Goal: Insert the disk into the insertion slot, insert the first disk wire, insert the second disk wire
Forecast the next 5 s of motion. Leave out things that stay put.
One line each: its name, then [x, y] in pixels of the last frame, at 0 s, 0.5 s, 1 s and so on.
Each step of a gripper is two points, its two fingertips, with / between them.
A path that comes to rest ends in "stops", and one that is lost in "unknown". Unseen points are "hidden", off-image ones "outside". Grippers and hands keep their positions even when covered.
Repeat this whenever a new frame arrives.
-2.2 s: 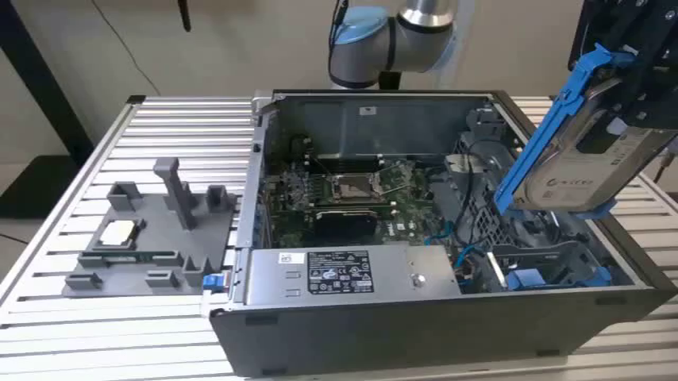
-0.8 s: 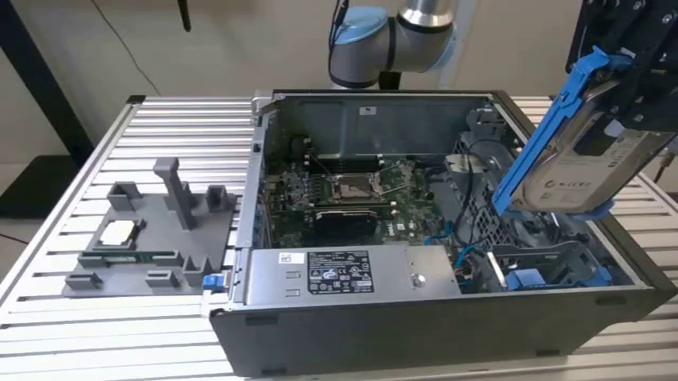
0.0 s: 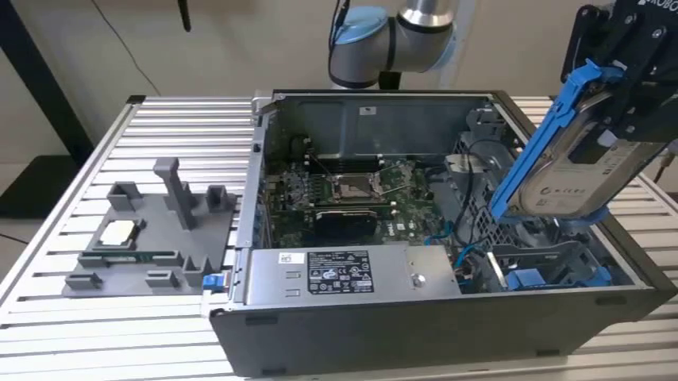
hard disk in blue caddy: [584, 151] [581, 159] [579, 167] [577, 174] [576, 181] [576, 188] [576, 195] [576, 200] [574, 205] [573, 209] [571, 212]
gripper: [564, 144]/[579, 160] [562, 151]/[577, 168] [562, 158]/[577, 175] [558, 166]/[572, 183] [556, 172]/[570, 189] [557, 178]/[570, 195] [559, 185]/[573, 203] [560, 191]/[573, 208] [559, 196]/[572, 213] [557, 200]/[570, 218] [555, 204]/[568, 222]

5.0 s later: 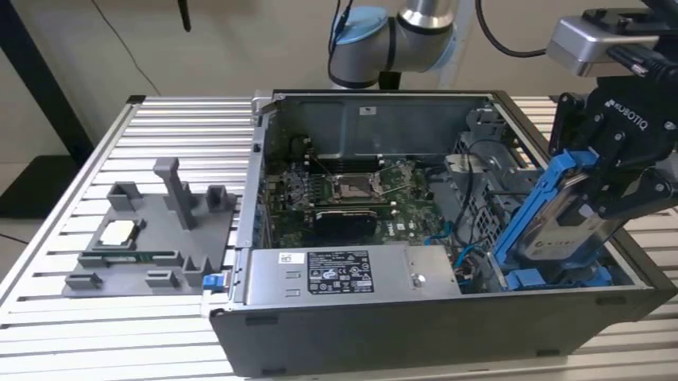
hard disk in blue caddy: [571, 212] [570, 215] [568, 218] [566, 221] [565, 224] [564, 226] [561, 231] [553, 241] [540, 259] [533, 269] [533, 269]
gripper: [555, 204]/[568, 222] [553, 208]/[565, 226] [550, 212]/[562, 229] [548, 215]/[560, 233] [545, 219]/[557, 236] [544, 222]/[555, 239] [542, 224]/[554, 241] [542, 224]/[554, 241] [541, 218]/[557, 242] [547, 211]/[563, 234] [550, 203]/[567, 226]

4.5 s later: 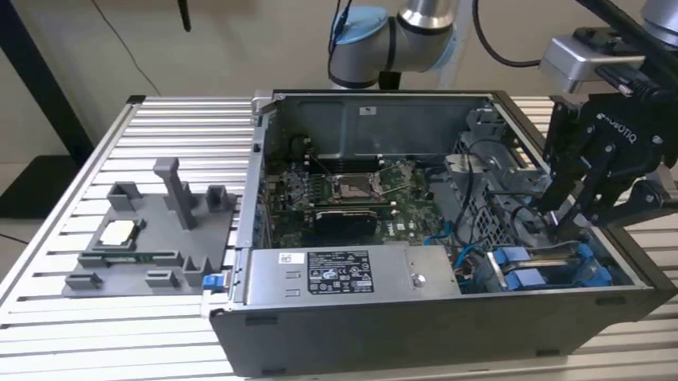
gripper: [547, 211]/[563, 234] [550, 203]/[567, 226] [546, 196]/[562, 219] [541, 192]/[556, 214] [537, 189]/[552, 211] [536, 189]/[550, 212] [535, 187]/[546, 207] [537, 192]/[540, 199] [538, 197]/[541, 203] [539, 203]/[543, 209] [540, 207]/[544, 213]

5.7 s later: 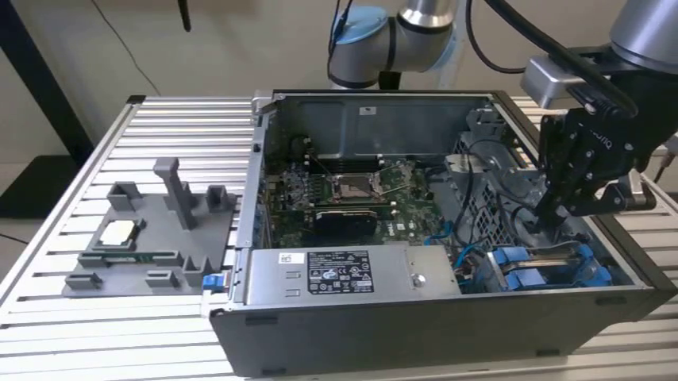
gripper: [544, 215]/[548, 221] [546, 219]/[550, 225] [545, 221]/[550, 227] [547, 223]/[551, 229] [553, 225]/[557, 231] [558, 229]/[562, 235] [558, 233]/[563, 239] [559, 235]/[563, 241] [559, 237]/[564, 243] stops

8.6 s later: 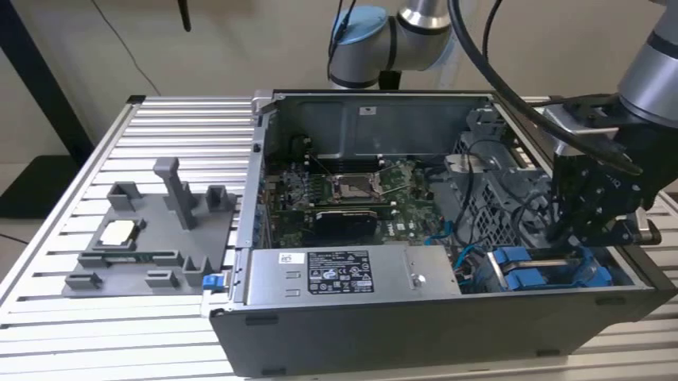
gripper: [558, 244]/[562, 250] [555, 241]/[563, 253] [563, 231]/[571, 243] [571, 221]/[580, 233] [577, 209]/[587, 221] [575, 201]/[584, 213] [574, 193]/[582, 205] [582, 191]/[590, 203] stops

